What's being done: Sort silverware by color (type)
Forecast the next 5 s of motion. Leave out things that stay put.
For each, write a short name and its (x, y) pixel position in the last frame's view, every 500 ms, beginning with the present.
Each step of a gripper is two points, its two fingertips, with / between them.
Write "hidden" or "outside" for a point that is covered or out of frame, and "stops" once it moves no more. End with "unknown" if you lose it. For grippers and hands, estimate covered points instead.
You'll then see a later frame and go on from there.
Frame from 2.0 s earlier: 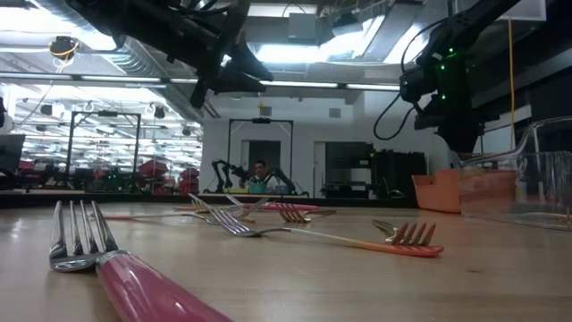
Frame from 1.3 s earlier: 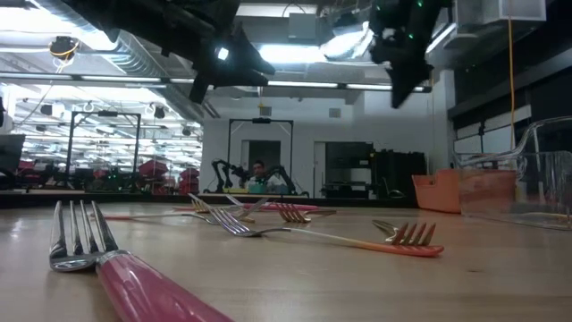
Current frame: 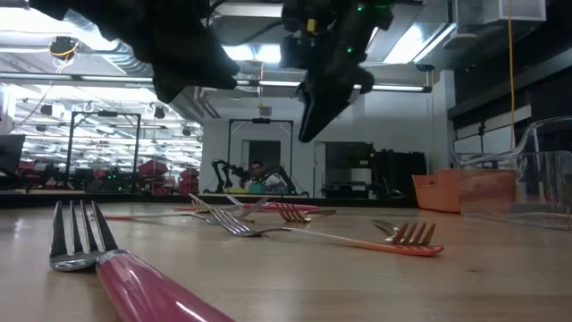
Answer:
gold fork: (305, 214) (305, 214) (305, 214) (303, 214) hidden hidden hidden hidden (508, 47) (538, 97) (542, 130)
robot's left gripper: (235, 85)/(236, 74) (199, 90)/(196, 78) (189, 83)/(184, 70) (190, 84)/(185, 70) (193, 84)/(189, 72) (199, 79)/(195, 67) (204, 78)/(202, 67) (207, 79)/(206, 68) (208, 80)/(207, 69) (208, 80)/(206, 69) (211, 82)/(210, 72)
robot's right gripper: (302, 140)/(300, 139) (300, 183)/(295, 182) (308, 209)/(302, 207) (311, 218)/(305, 216) (310, 218)/(309, 218) (328, 181)/(328, 181) (338, 98)/(338, 98) (390, 36)/(390, 36) (497, 51)/(497, 51) (544, 117)/(544, 117) (542, 129)/(542, 129)

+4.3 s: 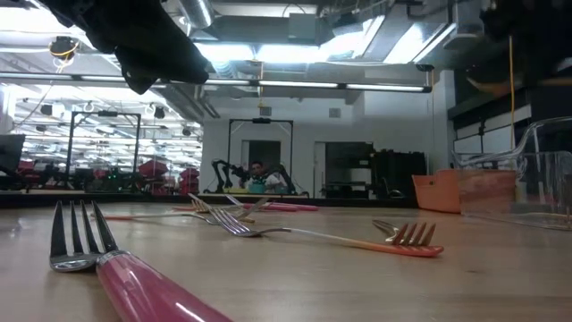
gold fork: (536, 84) (540, 117) (545, 149) (548, 182) (546, 206) (543, 211) stops
robot's left gripper: (208, 80)/(206, 69) (208, 80)/(207, 69) (217, 86)/(217, 77) (217, 87)/(218, 77) (217, 87)/(218, 77) (217, 87)/(218, 77) (217, 87)/(218, 77) (217, 87)/(218, 77) (245, 73)/(248, 62) (248, 87)/(249, 79) (186, 151)/(182, 150)
robot's right gripper: (530, 92)/(530, 92) (550, 129)/(550, 129) (524, 130)/(524, 130) (525, 175)/(525, 175) (534, 207)/(534, 207) (535, 213)/(537, 213) (534, 213)/(538, 213) (531, 185)/(534, 185) (496, 99)/(498, 100) (436, 60)/(438, 64) (429, 63)/(431, 68)

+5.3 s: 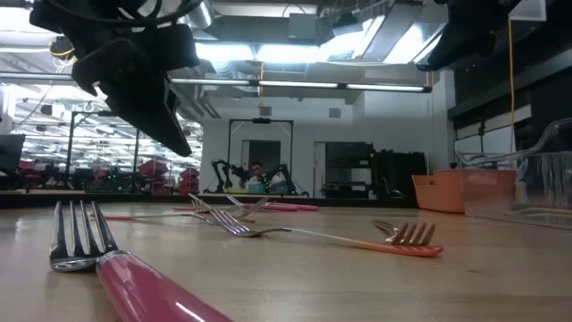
orange-handled fork: (182, 215) (187, 215) (191, 215) (192, 215) (192, 215) (194, 215) (236, 176) (271, 129) (283, 96) (296, 63) (297, 61)
robot's left gripper: (189, 156)/(186, 155) (176, 207)/(171, 210) (185, 211)/(181, 214) (196, 204)/(192, 206) (191, 223)/(187, 227) (200, 220)/(199, 221) (245, 190)/(245, 190) (306, 79)/(307, 78) (304, 51)/(305, 50) stops
robot's right gripper: (429, 65)/(430, 69) (429, 65)/(430, 69) (429, 65)/(430, 69) (429, 65)/(430, 69) (429, 65)/(430, 69) (429, 65)/(430, 69) (428, 63)/(429, 68) (404, 39)/(406, 45) (341, 23)/(345, 31) (308, 31)/(313, 38) (306, 36)/(311, 44)

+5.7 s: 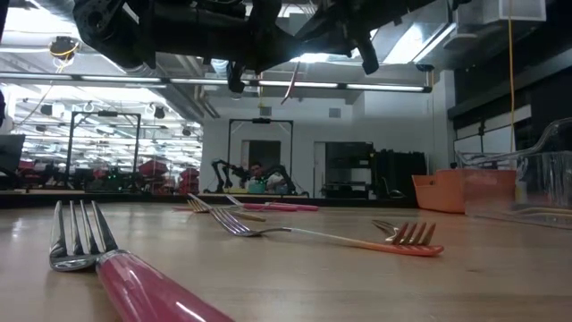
orange-handled fork: (298, 59) (300, 59) (302, 60) (323, 64) (373, 84) (415, 108) (444, 128) (452, 157) (453, 179) (451, 185) (451, 189)
robot's left gripper: (305, 49)/(306, 48) (305, 50)/(306, 49) (305, 50)/(306, 49) (304, 57)/(308, 51) (304, 72)/(309, 66) (303, 76)/(308, 70) stops
robot's right gripper: (294, 42)/(299, 49) (297, 46)/(297, 46) (297, 46)/(297, 46) (310, 47)/(310, 47) (365, 77)/(365, 77) (401, 107)/(401, 107) (434, 124)/(434, 124) (439, 154)/(439, 154) (443, 177)/(443, 177) (447, 191)/(447, 191) (444, 191)/(444, 191)

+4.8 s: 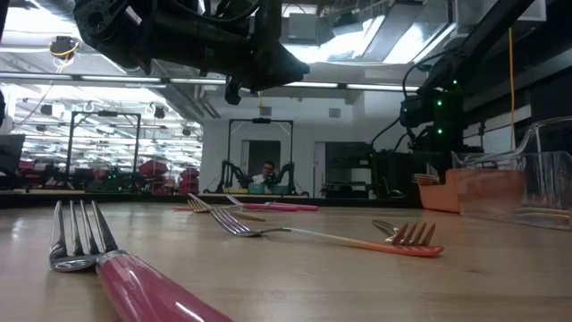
robot's left gripper: (303, 76)/(308, 71) (303, 76)/(308, 71) (303, 76)/(308, 71) (303, 76)/(308, 71) (303, 76)/(308, 71) (303, 76)/(308, 71) (303, 76)/(308, 71) (306, 74)/(311, 68) (313, 79)/(316, 71) (320, 45)/(320, 32) (267, 2)/outside
robot's right gripper: (444, 191)/(444, 191) (442, 191)/(444, 190) (445, 190)/(447, 190) (444, 178)/(446, 177) (439, 157)/(441, 157) (427, 142)/(429, 142) (407, 120)/(408, 121) (403, 110)/(404, 111) (407, 102)/(407, 103) stops

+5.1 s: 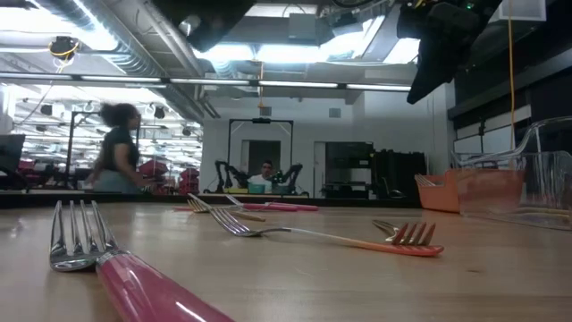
pink-handled fork: (125, 272) (125, 272) (125, 273) (124, 274) (137, 276) (205, 284) (271, 245) (336, 195) (369, 161) (382, 138) (393, 122)
robot's left gripper: (248, 13)/outside (170, 165)/(133, 155) (149, 205)/(110, 206) (140, 239)/(97, 245) (128, 296)/(86, 312) (126, 300)/(115, 305) (202, 250)/(197, 253) (267, 215)/(265, 217) (332, 155)/(331, 157) (348, 140)/(347, 142) (362, 129)/(361, 131)
robot's right gripper: (408, 101)/(408, 103) (408, 101)/(408, 103) (408, 101)/(408, 103) (408, 101)/(408, 103) (408, 101)/(408, 102) (408, 101)/(408, 102) (408, 101)/(408, 102) (408, 97)/(408, 103) (387, 49)/(384, 71) (381, 72)/(381, 94) (384, 78)/(382, 99)

